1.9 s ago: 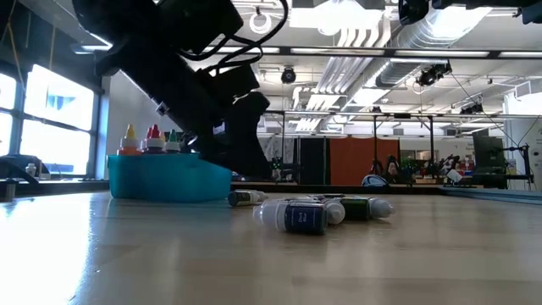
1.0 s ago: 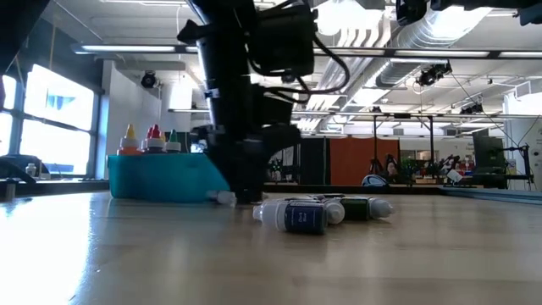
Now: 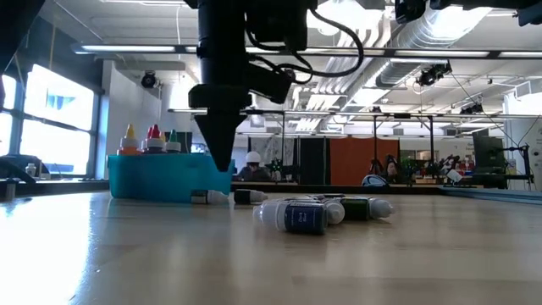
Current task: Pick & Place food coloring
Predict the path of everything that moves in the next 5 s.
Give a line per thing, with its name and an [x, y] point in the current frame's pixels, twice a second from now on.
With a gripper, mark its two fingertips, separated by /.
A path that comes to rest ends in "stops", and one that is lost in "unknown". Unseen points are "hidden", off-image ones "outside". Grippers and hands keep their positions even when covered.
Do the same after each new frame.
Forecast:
olive food coloring bottle: [209, 197] [209, 197] [209, 197] [209, 197] [218, 158] hidden hidden hidden hidden hidden hidden
black food coloring bottle: [251, 197] [251, 197] [251, 197] [251, 197] [251, 197] [251, 197] [251, 197] [251, 197] [251, 197] [233, 170] [216, 143]
robot's left gripper: [224, 165]/[221, 171] [221, 174]/[213, 181] [217, 193]/[203, 202] [212, 198]/[201, 205] [228, 168]/[226, 170] [200, 139]/[198, 142] [190, 147]/[183, 155] [196, 85]/[194, 89] [163, 76]/[166, 77] [184, 71]/[188, 72] [184, 75]/[189, 76]
robot's right gripper: outside outside outside outside outside outside [362, 0]/[354, 8] [324, 73]/[320, 77] [278, 131]/[279, 133] [242, 202]/[248, 199] [240, 204]/[242, 203]

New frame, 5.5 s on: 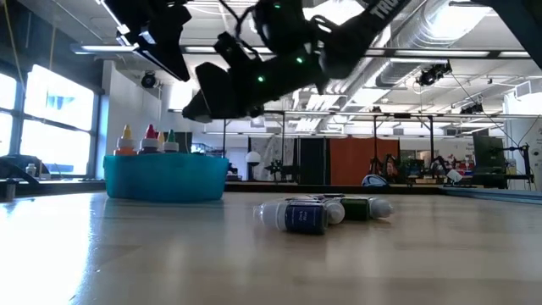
dark food coloring bottle: [328, 201] [328, 201] [328, 201] [328, 201] [329, 201] [296, 182] [228, 110] [185, 145] hidden hidden hidden
robot's left gripper: [185, 78]/[189, 79] [186, 77]/[190, 78] [189, 76]/[194, 76] [190, 76]/[195, 76] [190, 76]/[195, 77] [190, 76]/[195, 76] [191, 75]/[196, 76] [192, 76]/[196, 76] [191, 77]/[195, 77] [192, 77]/[196, 76] [195, 75]/[200, 74]
robot's right gripper: [186, 115]/[191, 116] [195, 150]/[203, 150] [267, 120]/[263, 124] [318, 177]/[315, 174] [329, 216]/[328, 214] [296, 198]/[296, 197] [205, 73]/[207, 74] [179, 135]/[185, 136] [254, 106]/[253, 104] [315, 133]/[309, 132] [321, 167]/[302, 165]

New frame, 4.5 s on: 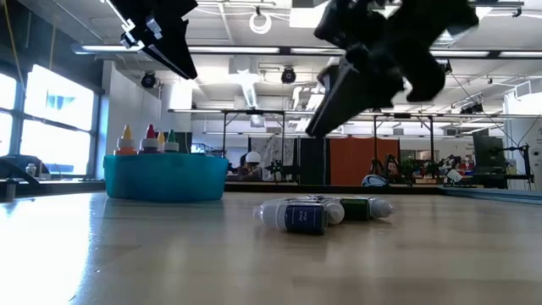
dark food coloring bottle: [313, 202] [312, 202] [299, 191] [246, 133] hidden hidden hidden hidden hidden hidden hidden
robot's left gripper: [192, 77]/[196, 76] [195, 75]/[200, 74] [194, 75]/[199, 74] [194, 75]/[199, 74] [194, 74]/[199, 74] [195, 76]/[199, 76] [226, 95]/[229, 91] [282, 149]/[286, 145] [291, 190]/[294, 192] [300, 191]/[303, 193] [303, 178]/[305, 178]
robot's right gripper: [315, 133]/[309, 132] [321, 167]/[302, 165] [312, 227]/[298, 220] [256, 176]/[255, 175] [195, 112]/[198, 113] [191, 133]/[197, 134] [293, 61]/[293, 61] [349, 65]/[346, 67] [364, 102]/[359, 105] [398, 170]/[393, 173] [387, 164]/[383, 167]

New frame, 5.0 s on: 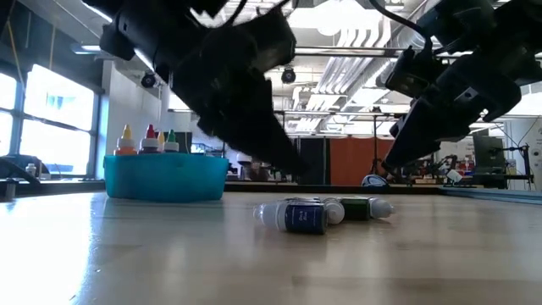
dark food coloring bottle: [303, 205] [303, 205] [308, 206] [315, 206] [322, 206] [329, 205] [329, 205] [334, 205] [301, 171] [193, 122] hidden
green food coloring bottle: [366, 208] [366, 208] [366, 208] [366, 208] [366, 208] [382, 208] [384, 208] [396, 208] [390, 208] stops
dark bottle with barcode label: [326, 207] [326, 207] [347, 208] [355, 208] [355, 208] [373, 208] [372, 208] [378, 208] stops
orange food coloring bottle: [330, 211] [330, 211] [346, 212] stops
robot's left gripper: [303, 178]/[305, 178] [283, 196]/[284, 198] [284, 217]/[285, 222] [295, 213]/[296, 218] [306, 213]/[307, 216] [320, 201]/[322, 202] [320, 207]/[323, 210] [329, 209]/[334, 214] [302, 171]/[304, 173] [187, 119]/[189, 120] [175, 146]/[180, 149]
robot's right gripper: [387, 164]/[383, 167] [386, 162]/[382, 166] [386, 161]/[382, 165] [386, 161]/[382, 165] [388, 161]/[383, 165] [410, 182]/[406, 185] [405, 208]/[400, 210] [403, 206]/[398, 208] [399, 205]/[395, 207] [394, 201]/[389, 203] [386, 191]/[375, 192]

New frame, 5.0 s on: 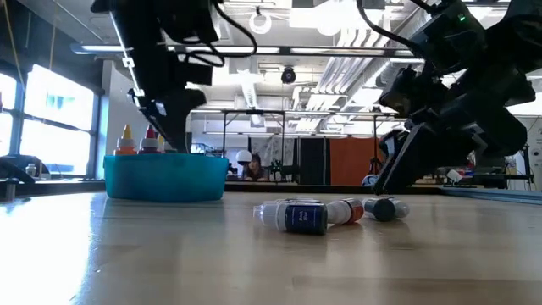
green food coloring bottle: [390, 208] [390, 208] [390, 208] [390, 208] [380, 195] [350, 161] [246, 135] hidden hidden hidden hidden
robot's left gripper: [175, 146]/[180, 149] [180, 147]/[187, 151] [180, 147]/[187, 150] [180, 147]/[187, 150] [180, 148]/[186, 151] [186, 147]/[194, 149] [173, 141]/[179, 144] [176, 92]/[183, 91] [184, 84]/[189, 79] [175, 75]/[180, 67] [181, 69]/[188, 61]
robot's right gripper: [386, 191]/[375, 192] [387, 183]/[368, 184] [399, 215]/[375, 214] [411, 229]/[381, 220] [424, 240]/[403, 234] [333, 165]/[330, 162] [224, 121]/[227, 121] [173, 159]/[178, 159] [219, 115]/[220, 111] [394, 135]/[385, 136] [390, 168]/[376, 173]

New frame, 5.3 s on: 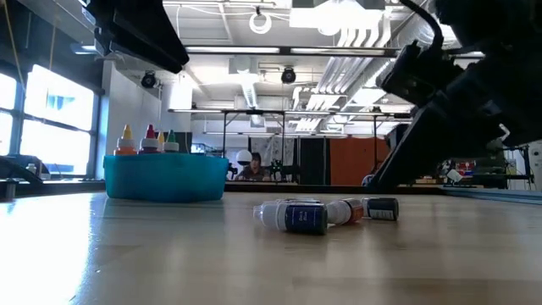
dark bottle with barcode label: [376, 208] [373, 208] [298, 161] [224, 114] hidden hidden hidden hidden hidden hidden hidden
robot's left gripper: [182, 69]/[188, 61] [182, 68]/[189, 60] [181, 69]/[187, 61] [177, 72]/[181, 64] [177, 75]/[181, 66] [186, 75]/[190, 68] [251, 89]/[255, 82] [268, 79]/[274, 70] [264, 83]/[270, 76] outside outside
robot's right gripper: [383, 183]/[371, 187] [381, 223]/[372, 221] [298, 160]/[297, 161] [205, 118]/[208, 118] [201, 141]/[205, 136] [306, 88]/[298, 89] [374, 88]/[350, 95] [354, 195]/[323, 190] [341, 231]/[322, 226] [264, 129]/[261, 128] [186, 125]/[190, 125]

